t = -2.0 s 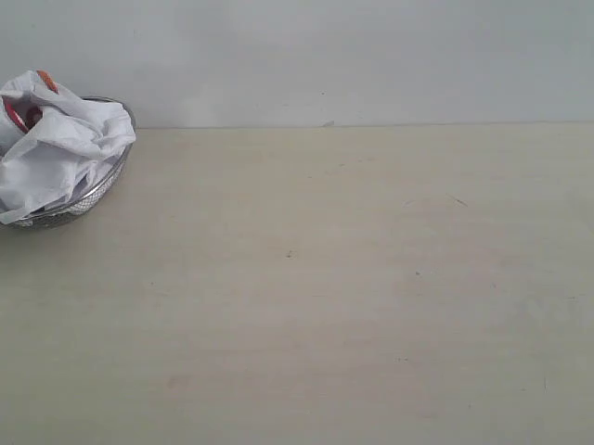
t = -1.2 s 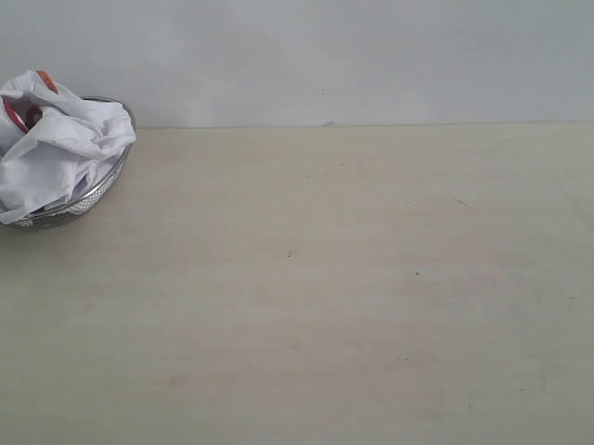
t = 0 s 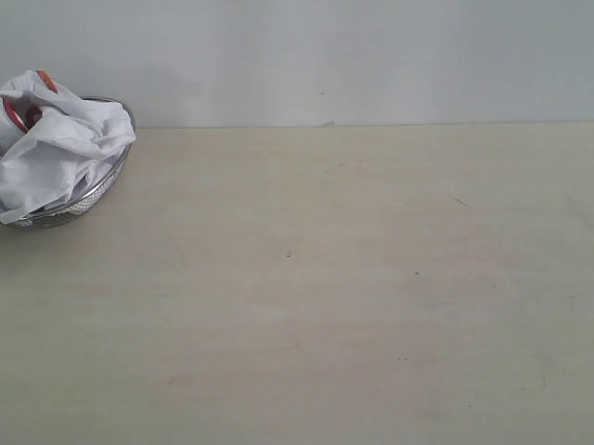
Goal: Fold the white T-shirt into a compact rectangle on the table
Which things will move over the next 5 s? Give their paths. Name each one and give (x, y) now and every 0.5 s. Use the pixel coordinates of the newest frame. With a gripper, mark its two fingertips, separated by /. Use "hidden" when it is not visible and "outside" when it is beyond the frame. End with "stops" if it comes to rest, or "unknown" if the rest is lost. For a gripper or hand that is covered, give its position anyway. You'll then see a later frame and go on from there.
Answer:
white T-shirt with red lettering: (54, 148) (54, 148) (54, 148) (53, 149) (51, 151) (50, 152) (58, 109) (60, 89) (100, 70) (115, 93) (113, 95)
robot's left gripper: outside outside outside outside (15, 106)/(50, 96) (32, 109)/(36, 108) outside outside outside outside outside

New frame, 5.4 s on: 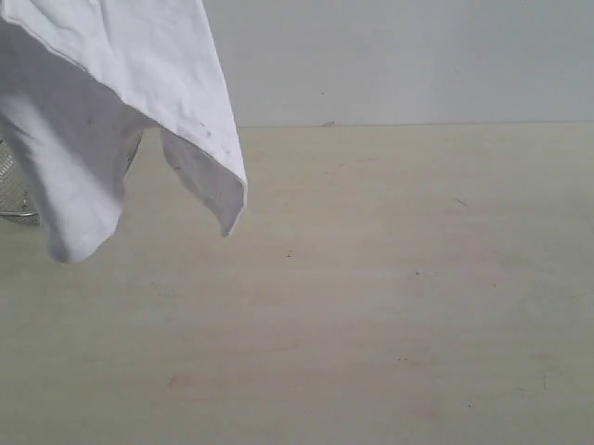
white T-shirt with red lettering: (111, 96) (115, 101) (142, 100) (208, 106) (189, 115) (191, 93) (203, 90) (216, 129) (189, 135) (165, 136) (166, 134)

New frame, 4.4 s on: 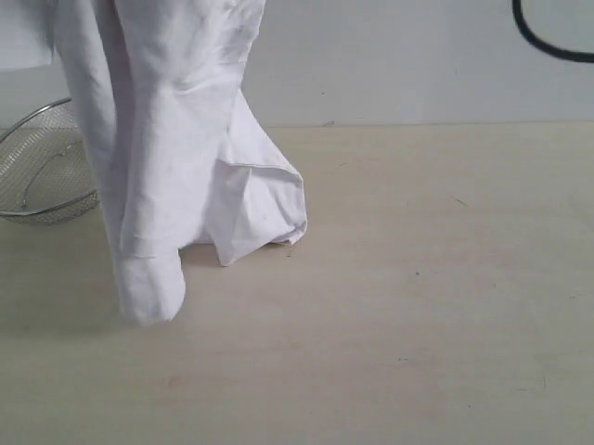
white T-shirt with red lettering: (165, 137) (166, 135) (167, 132) (170, 136) (173, 140) (176, 143) (181, 148) (193, 156) (228, 169) (232, 184) (232, 193)
robot's left gripper: outside outside outside outside outside outside outside (194, 33)/(197, 35) (222, 70)/(225, 71) (247, 64)/(250, 66) (229, 61)/(263, 76)
robot's right gripper: outside outside (393, 88)/(393, 88) (383, 89)/(383, 89) (303, 68)/(332, 59) (275, 50)/(309, 40) (277, 70)/(280, 69) (290, 72)/(291, 71) (343, 54)/(344, 54) (368, 50)/(369, 50) (287, 201)/(287, 202)

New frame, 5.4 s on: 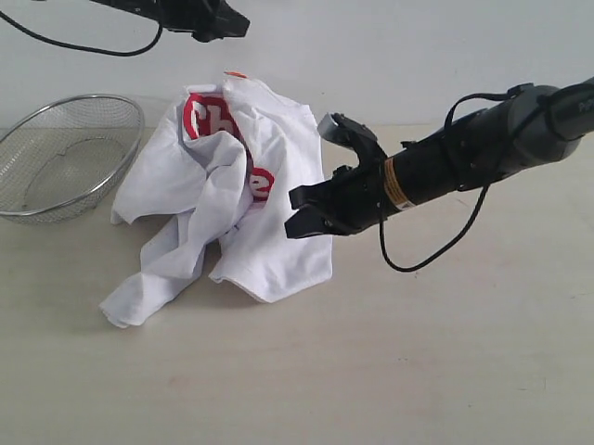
white T-shirt with red lettering: (232, 197) (230, 196) (237, 196) (246, 197) (255, 198) (259, 194) (262, 195) stops
robot's left gripper: (225, 13)/(248, 27) (233, 59)/(235, 60) (231, 47)/(232, 48) (240, 38)/(242, 38) (246, 31)/(248, 31) (248, 28)/(250, 28) (216, 44)/(218, 44) (225, 165)/(227, 165) (228, 183)/(230, 183) (229, 232)/(231, 231) (212, 236)/(214, 235)
robot's right gripper: (285, 231)/(286, 231) (297, 254)/(298, 254) (344, 225)/(345, 225) (452, 164)/(453, 164) (364, 190)/(365, 190) (378, 210)/(378, 210) (432, 164)/(432, 165) (290, 182)/(293, 182) (261, 206)/(290, 209) (248, 227)/(268, 229) (241, 231)/(260, 234)

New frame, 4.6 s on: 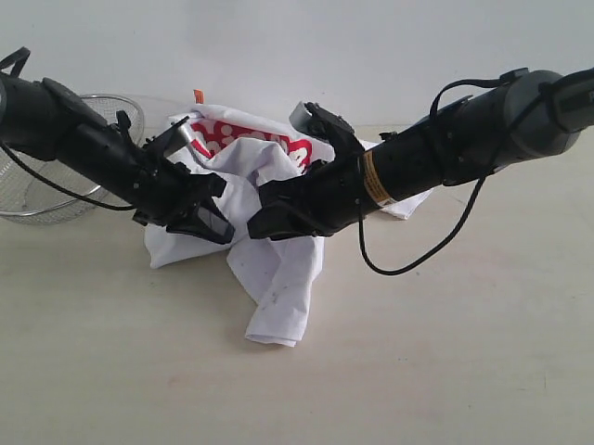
white T-shirt with red lettering: (265, 198) (265, 198) (263, 196) (265, 196) (268, 197) (269, 197) (269, 197) (268, 197) (258, 213) (247, 228) (245, 230)
robot's left gripper: (230, 238)/(232, 237) (206, 236)/(209, 236) (184, 216)/(187, 216) (238, 185)/(241, 185) (250, 278)/(253, 279) (227, 293)/(230, 293) (229, 290)/(232, 290) (229, 291)/(232, 291) (229, 290)/(232, 291) (226, 248)/(229, 249) (215, 278)/(219, 279)
robot's right gripper: (246, 228)/(266, 231) (241, 231)/(260, 234) (238, 233)/(257, 236) (272, 212)/(289, 218) (297, 269)/(318, 272) (302, 238)/(334, 242) (312, 246)/(346, 249) (286, 286)/(311, 285) (272, 286)/(273, 285) (193, 348)/(194, 348) (171, 374)/(197, 364)

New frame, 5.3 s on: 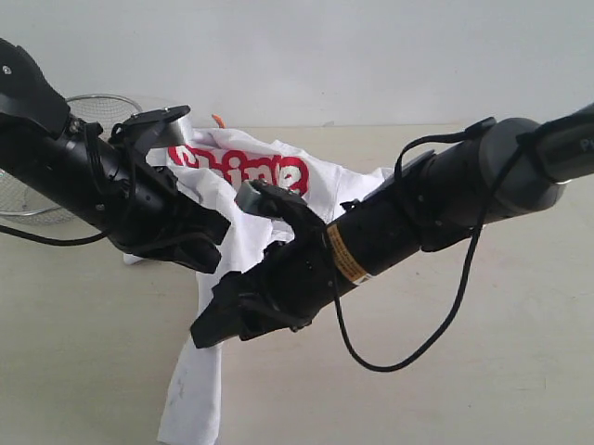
white T-shirt with red lettering: (245, 230) (247, 232) (247, 232) (247, 232) (247, 232) (247, 232) (247, 232) (251, 235) (265, 239) (280, 241) (291, 240)
robot's left gripper: (215, 266)/(218, 266) (220, 264)/(223, 264) (221, 267)/(224, 268) (221, 268)/(225, 268) (221, 268)/(225, 268) (221, 270)/(225, 270) (237, 259)/(240, 259) (237, 245)/(240, 245) (238, 250)/(241, 250) (238, 252)/(241, 252) (217, 244)/(220, 245)
robot's right gripper: (191, 337)/(233, 332) (237, 298)/(256, 301) (248, 298)/(249, 299) (248, 299)/(248, 299) (248, 299)/(248, 299) (253, 295)/(253, 295) (284, 254)/(285, 255) (290, 296)/(291, 296) (341, 297)/(341, 297) (365, 288)/(365, 288) (392, 282)/(392, 282)

